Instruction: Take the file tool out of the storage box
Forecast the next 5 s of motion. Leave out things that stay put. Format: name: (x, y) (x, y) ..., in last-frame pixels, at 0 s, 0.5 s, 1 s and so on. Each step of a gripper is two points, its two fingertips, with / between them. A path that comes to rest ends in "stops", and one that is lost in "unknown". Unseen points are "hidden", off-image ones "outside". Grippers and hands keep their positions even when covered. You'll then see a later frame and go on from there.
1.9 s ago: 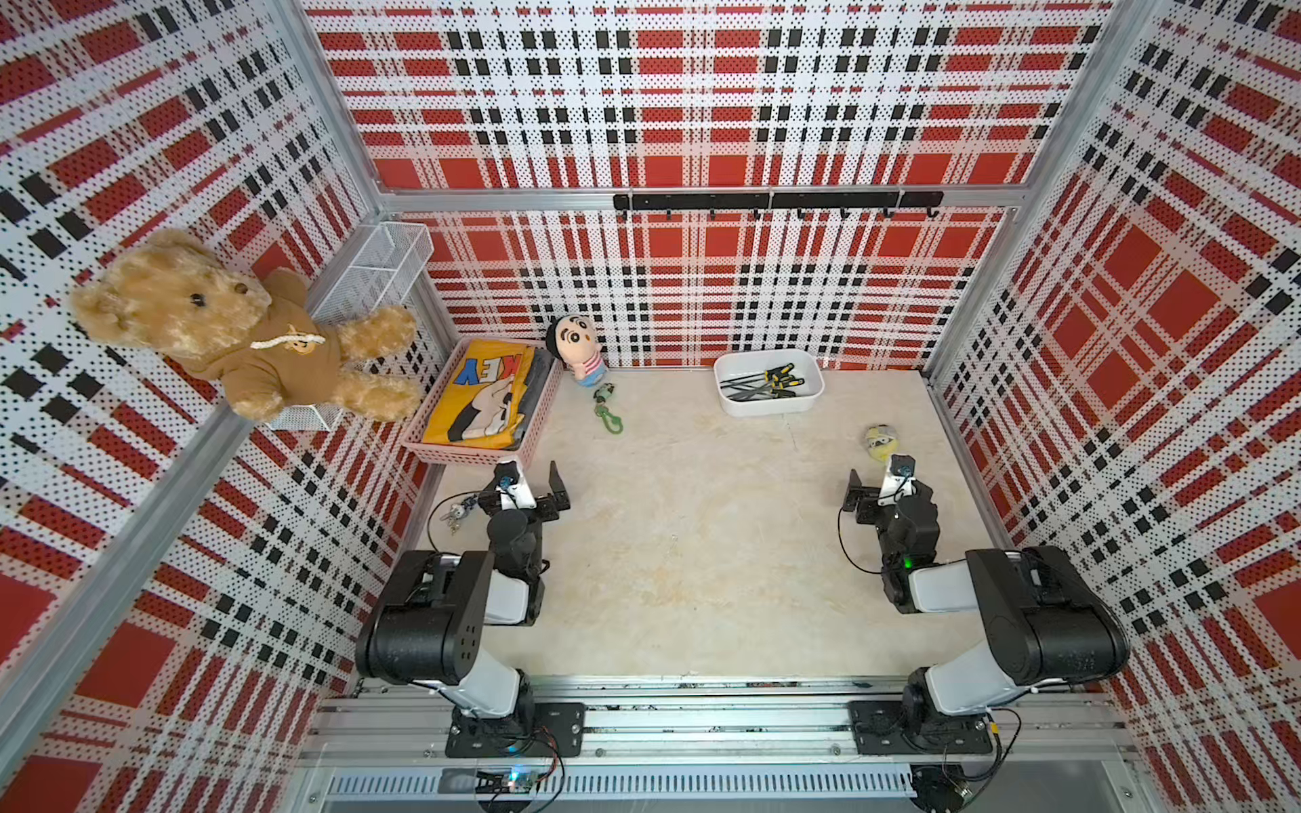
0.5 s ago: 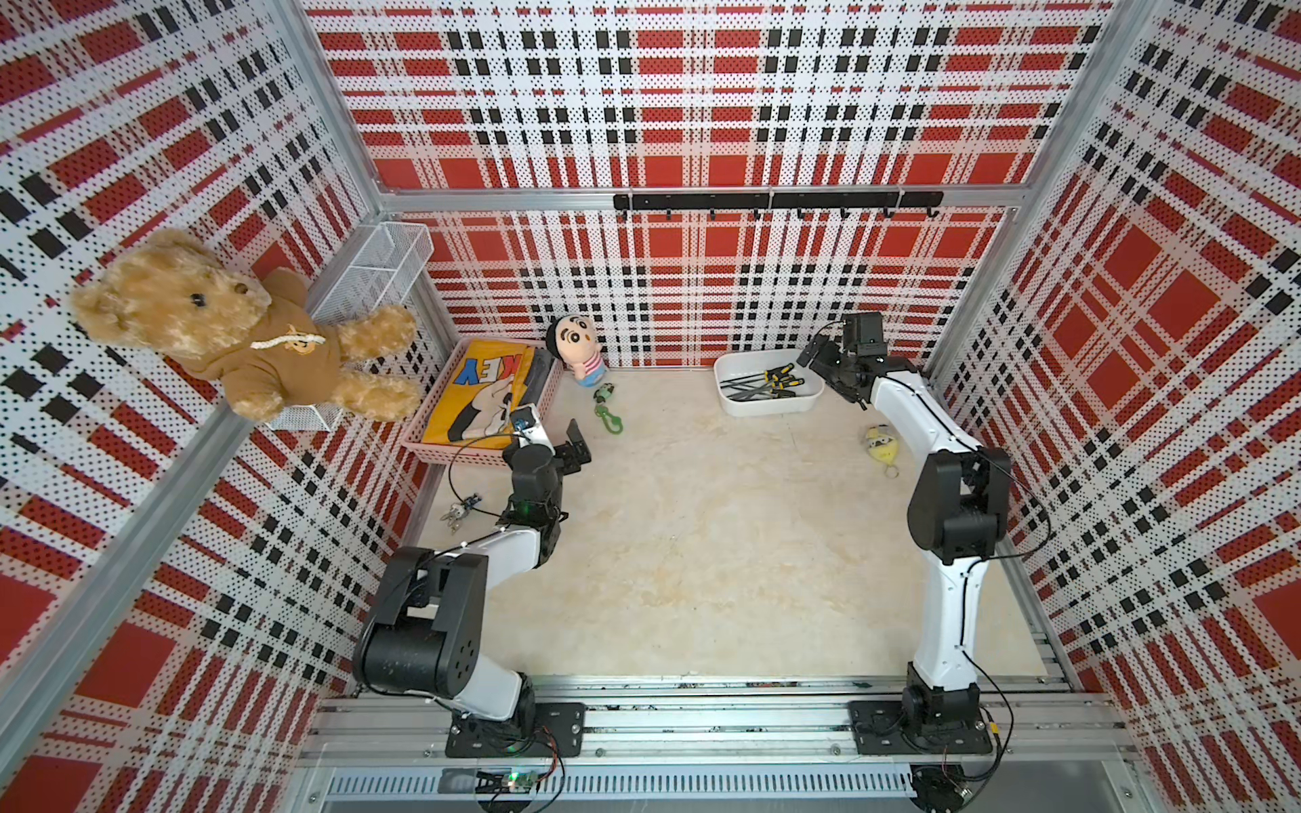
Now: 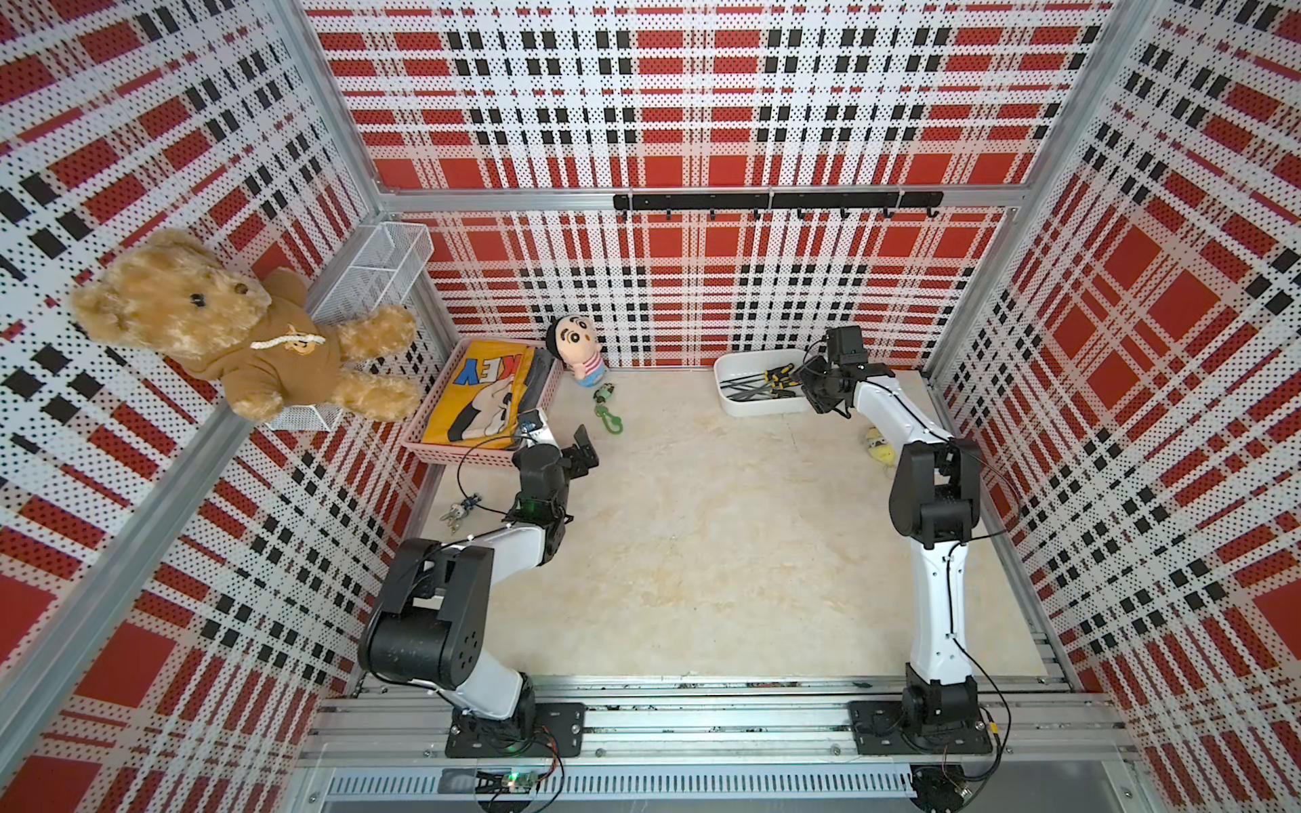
white storage box: (768, 382) (768, 382) (768, 381) (764, 383) (754, 406) (781, 459) (821, 478) (832, 470) stops
dark tapered file with black-yellow handle: (762, 380) (762, 380) (762, 379) (759, 384) (754, 415) (774, 470) (813, 488) (825, 480) stops
thin file with black-yellow handle: (766, 388) (766, 388) (766, 387) (764, 392) (764, 421) (791, 472) (831, 488) (844, 480) stops
pointed file with black-yellow handle: (762, 384) (762, 384) (762, 383) (760, 388) (756, 417) (779, 474) (819, 492) (830, 484) stops
flat file with black-yellow handle: (758, 380) (758, 380) (758, 379) (755, 384) (750, 415) (770, 476) (811, 494) (822, 486) stops
narrow file with black-yellow handle: (756, 376) (756, 376) (756, 375) (752, 379) (744, 415) (764, 476) (805, 494) (816, 486) stops
robot's right gripper: (793, 375)/(808, 396) (780, 384)/(792, 402) (778, 393)/(785, 405) (779, 401)/(783, 407) (791, 414)/(794, 417) (813, 452)/(818, 453) (852, 467)/(856, 467) (863, 451)/(869, 450) (841, 440)/(862, 436) (803, 452)/(819, 447) (799, 457)/(815, 452)

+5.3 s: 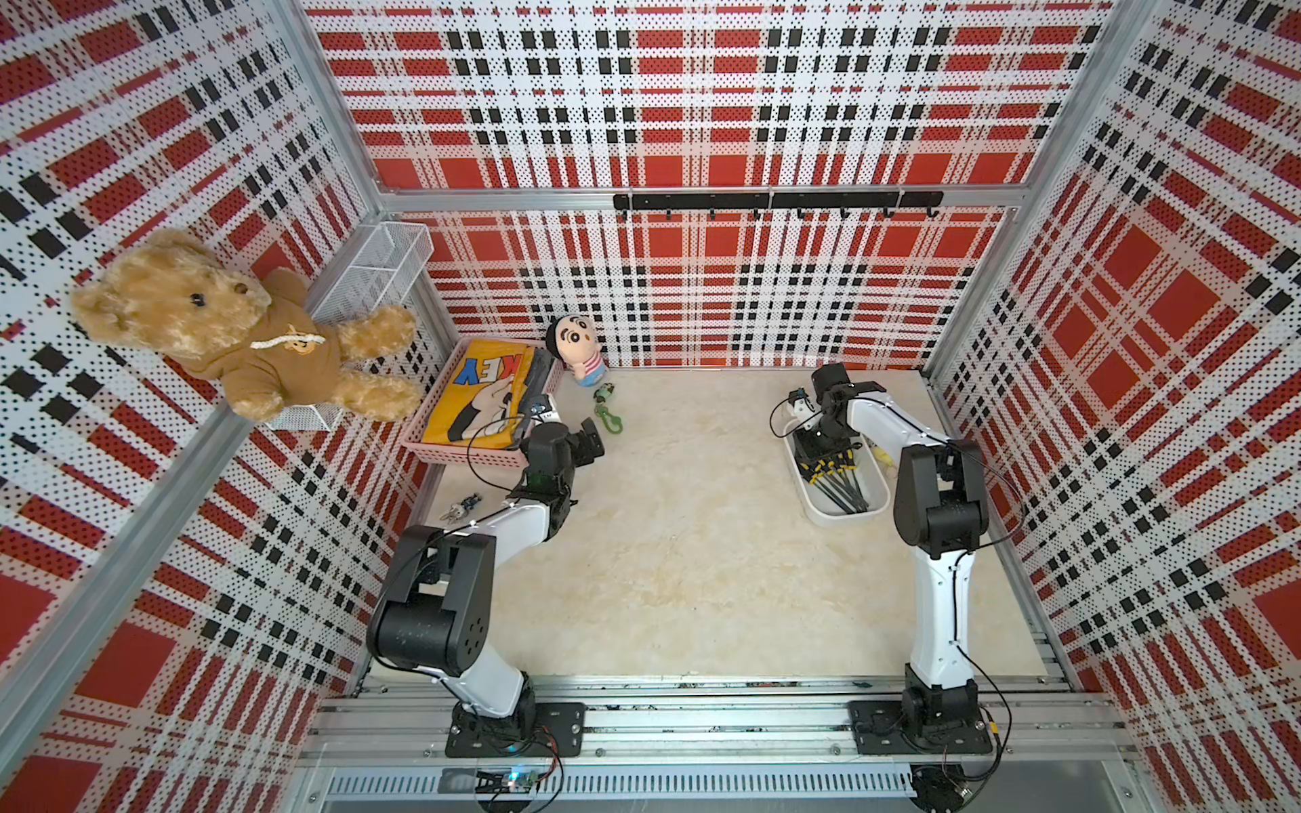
dark tapered file with black-yellow handle: (829, 478) (821, 451) (780, 440) (747, 481) (771, 491) stops
robot's right gripper: (797, 459)/(810, 455) (803, 450)/(810, 448) (755, 389)/(763, 390) (741, 455)/(749, 455) (769, 465)/(777, 465) (765, 465)/(783, 465) (791, 407)/(808, 408) (844, 449)/(862, 451) (847, 456)/(861, 458) (847, 458)/(859, 459) (843, 452)/(851, 453)

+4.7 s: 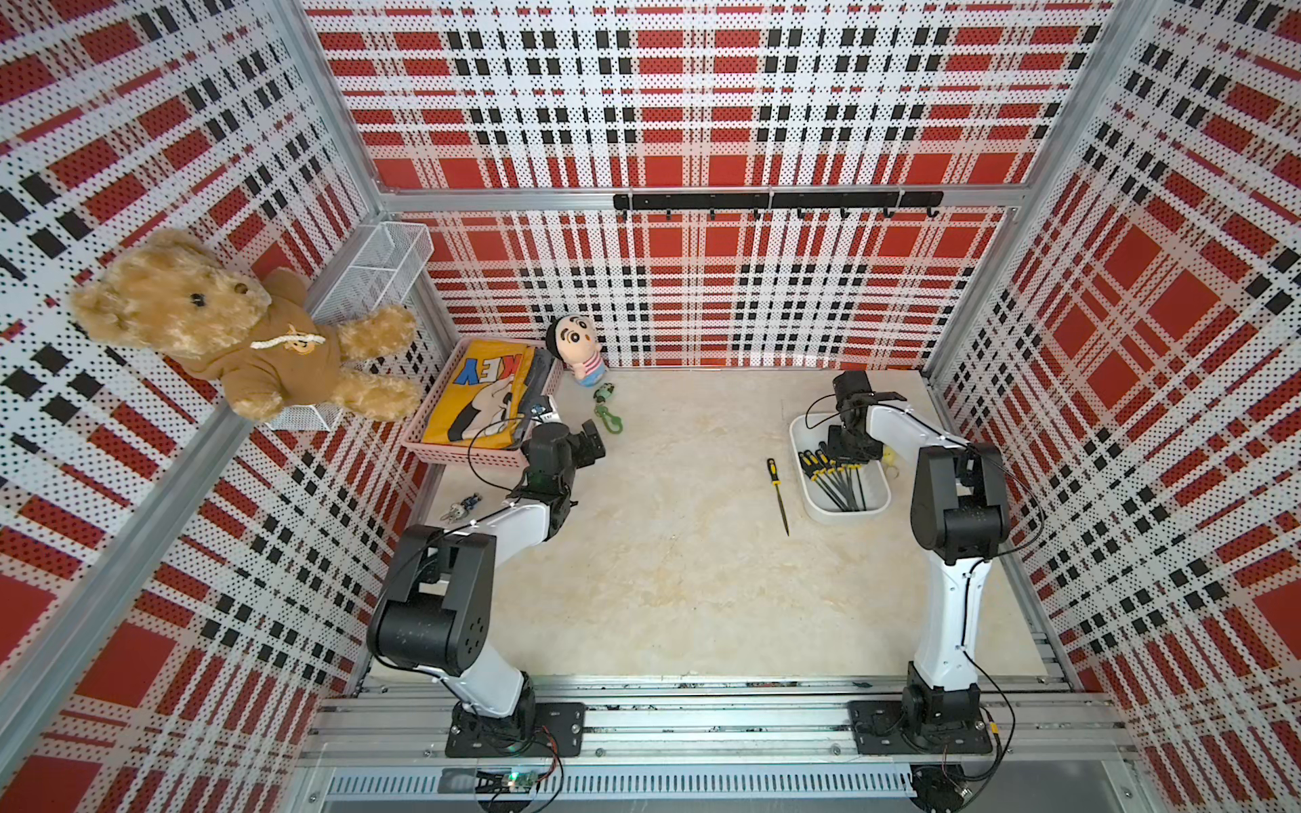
thin file with black-yellow handle: (850, 474) (836, 445) (756, 467) (746, 496) (754, 494) stops
robot's right gripper: (848, 457)/(856, 458) (829, 423)/(836, 424) (746, 437)/(752, 437) (735, 468)/(741, 468) (741, 471)/(755, 470) (739, 470)/(755, 468) (744, 472)/(752, 471) (754, 479)/(762, 479) (750, 460)/(767, 459) (814, 431)/(827, 432) (812, 447)/(824, 447)

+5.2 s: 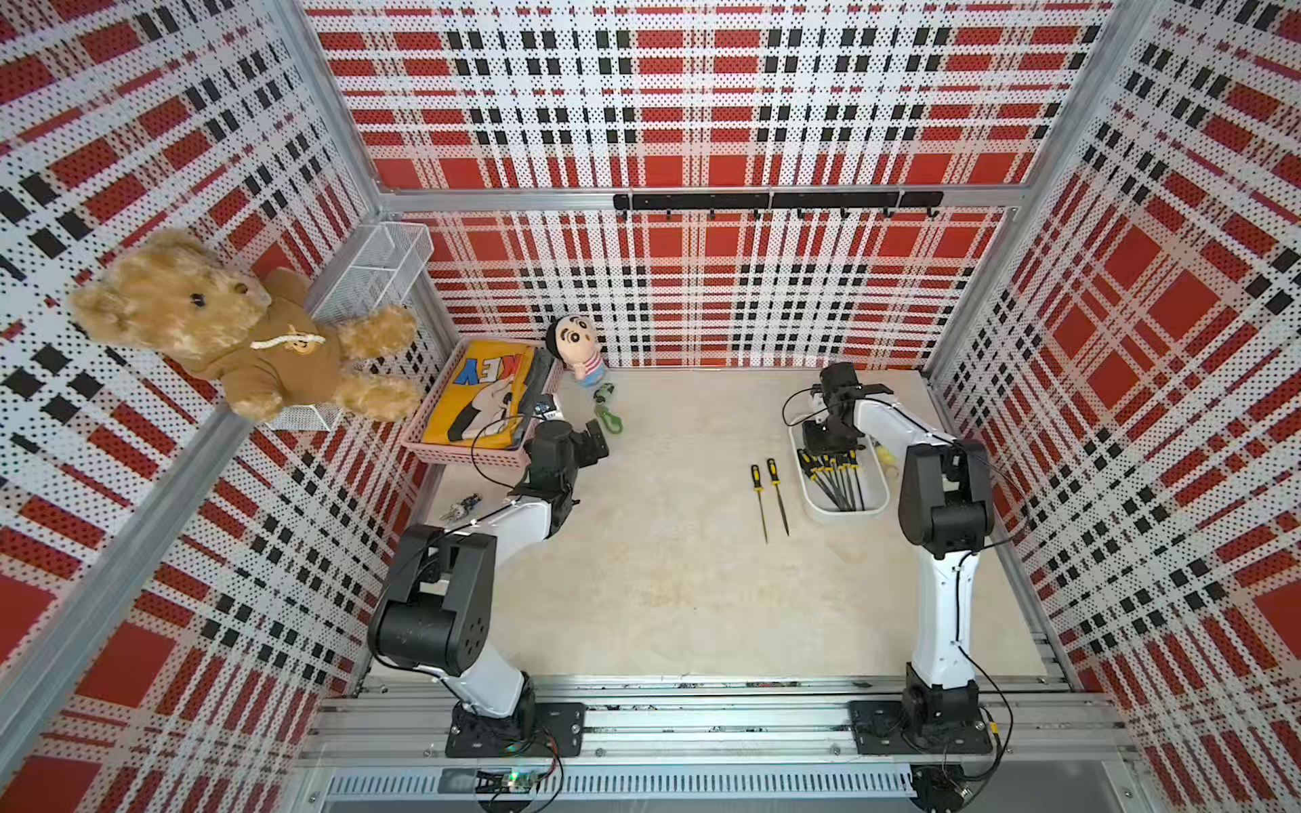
pointed file with black-yellow handle: (833, 478) (833, 478) (833, 478) (833, 478) (834, 477) (836, 475) (837, 474) (838, 473) (838, 472) (831, 443) (750, 488)
robot's right gripper: (809, 451)/(821, 451) (807, 452)/(819, 451) (807, 452)/(819, 451) (806, 452)/(818, 451) (808, 451)/(816, 451) (820, 444)/(834, 443) (818, 443)/(833, 443) (818, 442)/(830, 441) (816, 443)/(824, 442) (820, 412)/(828, 412) (741, 446)/(750, 447)

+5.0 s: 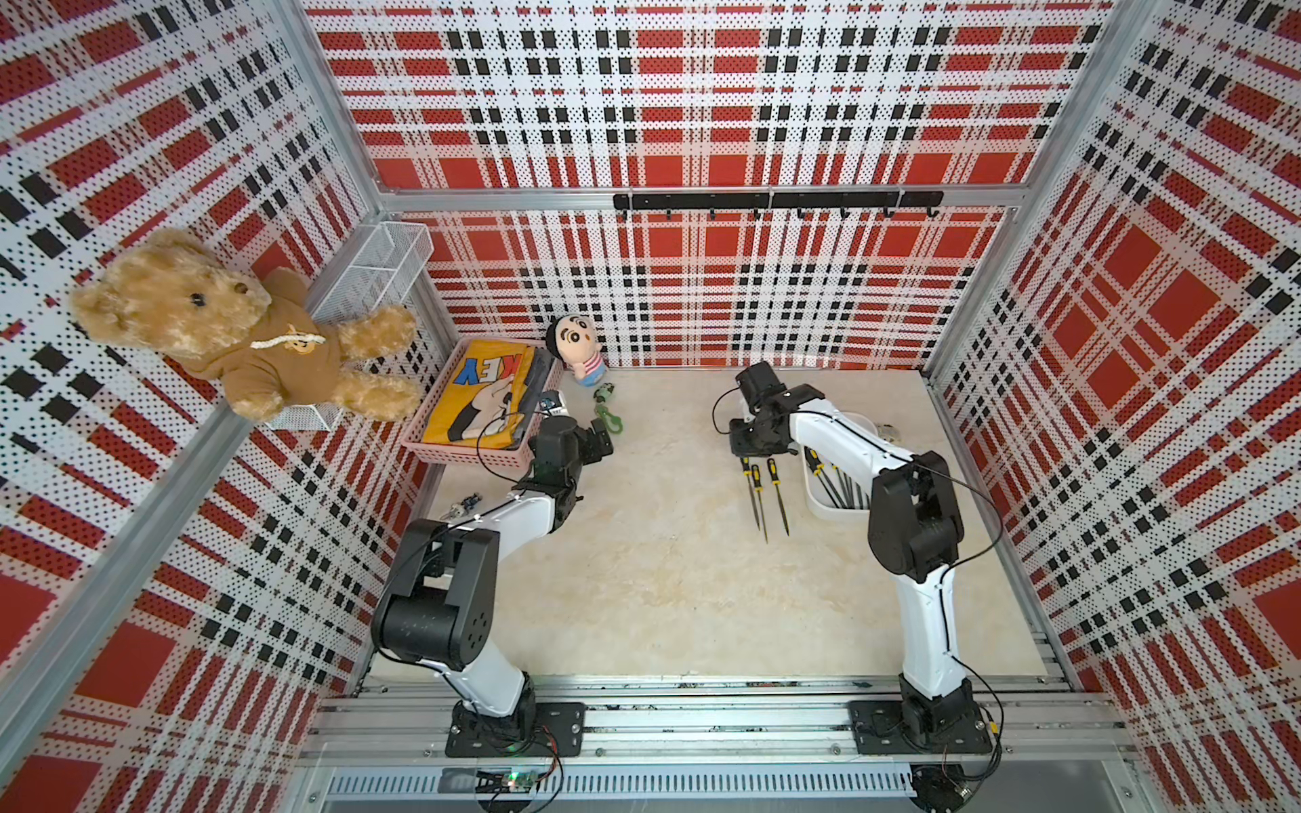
flat file with black-yellow handle: (827, 478) (827, 478) (827, 478) (827, 478) (827, 478) (827, 478) (828, 478) (808, 464) (778, 445) (748, 468) (724, 497)
robot's right gripper: (741, 447)/(749, 447) (737, 461)/(745, 462) (733, 465)/(747, 466) (744, 433)/(761, 434) (817, 434)/(834, 437) (806, 444)/(822, 445) (808, 448)/(822, 448) (812, 446)/(821, 447) (782, 393)/(791, 393) (722, 454)/(731, 456) (719, 467)/(727, 468)

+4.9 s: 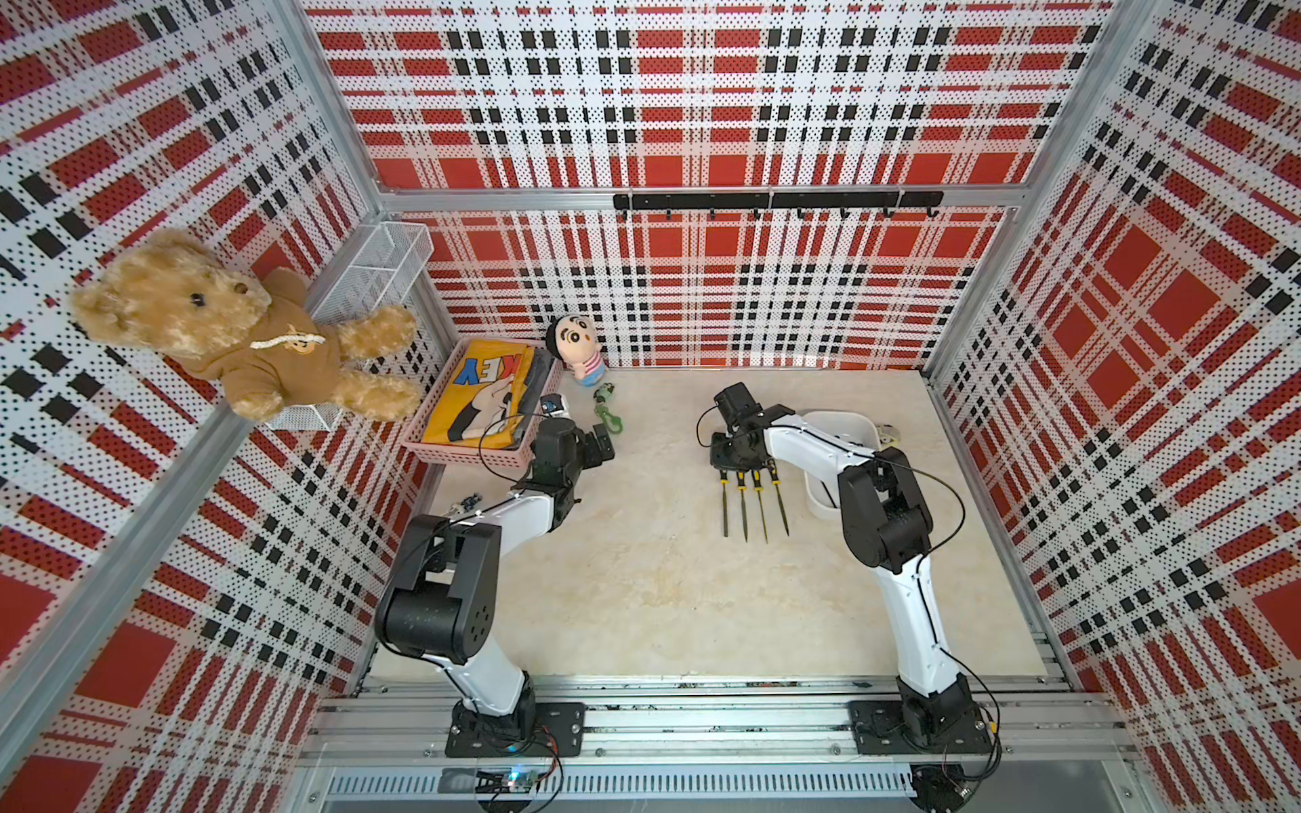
narrow file with black-yellow handle: (819, 476) (819, 476) (819, 476) (818, 476) (814, 476) (810, 469) (803, 455) (711, 467) (709, 494) stops
robot's right gripper: (718, 462)/(726, 464) (716, 468)/(732, 469) (762, 415)/(779, 417) (804, 445)/(823, 446) (797, 446)/(815, 446) (800, 451)/(809, 451) (802, 408)/(811, 408) (702, 439)/(710, 440) (703, 464)/(711, 465) stops

